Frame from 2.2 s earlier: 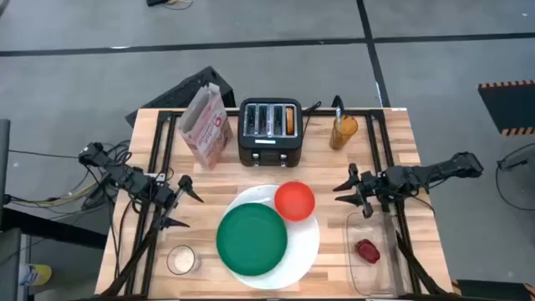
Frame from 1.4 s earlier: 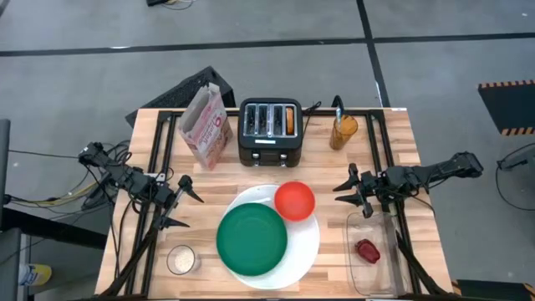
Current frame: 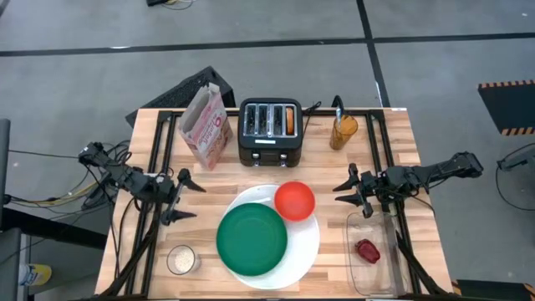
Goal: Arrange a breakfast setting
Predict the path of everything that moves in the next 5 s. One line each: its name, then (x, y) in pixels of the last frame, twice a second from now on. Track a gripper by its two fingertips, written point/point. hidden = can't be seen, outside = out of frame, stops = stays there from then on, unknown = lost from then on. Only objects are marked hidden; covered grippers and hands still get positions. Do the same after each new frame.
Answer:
robot's left gripper: (205, 191)/(197, 214) (196, 158)/(204, 177) (187, 149)/(199, 163) (186, 148)/(199, 162) (186, 146)/(200, 158) (190, 147)/(205, 158) (193, 145)/(208, 154) (196, 138)/(211, 148) (202, 134)/(216, 145) (202, 134)/(212, 140) (205, 135)/(211, 139)

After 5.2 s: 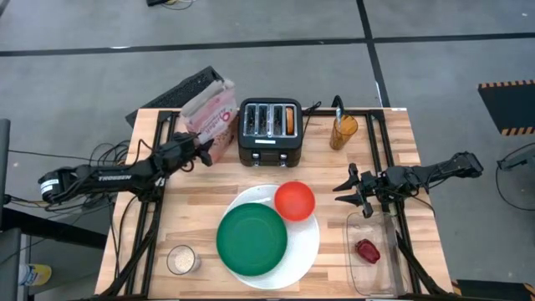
pink cereal bag: (211, 120) (210, 115) (204, 110) (201, 107) (219, 123) (242, 145) (249, 163) (251, 174) (248, 176) stops
robot's left gripper: (208, 135)/(214, 139) (205, 128)/(211, 134) (188, 123)/(194, 130) (179, 119)/(185, 127) (193, 125)/(196, 136) (216, 139)/(216, 150) (228, 155)/(226, 165) (232, 159)/(229, 169) (232, 161)/(228, 170) (234, 163)/(230, 171) (241, 161)/(236, 169)

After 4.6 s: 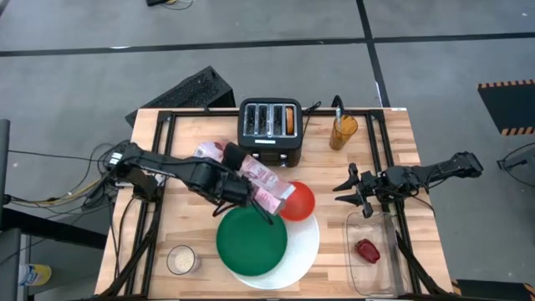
pink cereal bag: (244, 174) (246, 174) (250, 177) (253, 178) (257, 173) (260, 171) (262, 171) stops
robot's left gripper: (237, 163)/(233, 172) (243, 162)/(238, 169) (244, 168)/(238, 175) (248, 165)/(242, 172) (251, 162)/(245, 167) (254, 160)/(248, 165) (257, 164)/(250, 169) (258, 163)/(251, 167) (259, 163)/(251, 168) (259, 159)/(251, 163) (260, 156)/(254, 160)

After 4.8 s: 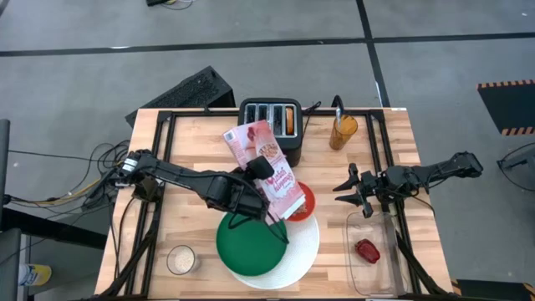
robot's left gripper: (259, 158)/(251, 162) (262, 158)/(256, 162) (261, 158)/(255, 161) (257, 154)/(251, 156) (258, 155)/(251, 157) (258, 157)/(251, 159) (258, 156)/(252, 158) (258, 156)/(251, 159) (257, 155)/(251, 157) (252, 157)/(246, 161) (247, 157)/(242, 162)

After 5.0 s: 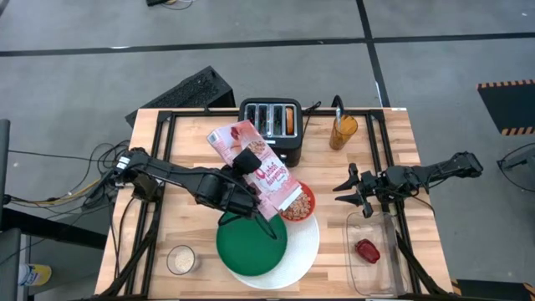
pink cereal bag: (255, 168) (252, 165) (249, 157) (240, 131) (214, 100) (196, 102) (195, 110) (194, 117) (194, 119) (196, 121) (199, 122)
robot's left gripper: (247, 157)/(242, 162) (242, 153)/(238, 158) (236, 146)/(233, 153) (217, 127)/(220, 136) (195, 116)/(202, 122) (188, 120)/(196, 123) (191, 134)/(198, 135) (190, 138)/(197, 139) (194, 142)/(202, 143) (195, 147)/(209, 150) (196, 148)/(210, 156)

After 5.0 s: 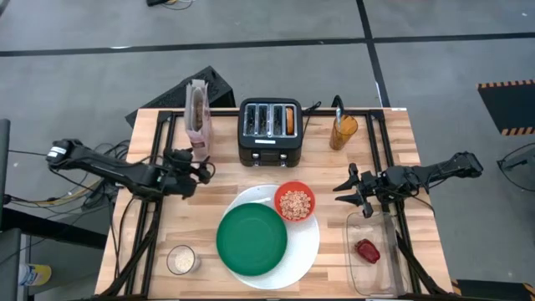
robot's left gripper: (196, 148)/(210, 156) (194, 149)/(207, 159) (195, 154)/(205, 166) (193, 159)/(195, 176) (194, 162)/(193, 179) (205, 181)/(200, 200) (208, 187)/(202, 206) (209, 182)/(205, 200) stops
robot's right gripper: (335, 199)/(333, 191) (335, 199)/(333, 191) (335, 199)/(333, 191) (335, 199)/(333, 191) (335, 199)/(333, 191) (335, 199)/(333, 191) (335, 199)/(333, 191) (335, 199)/(333, 191) (335, 199)/(333, 191) (336, 195)/(334, 186) (341, 163)/(341, 157)

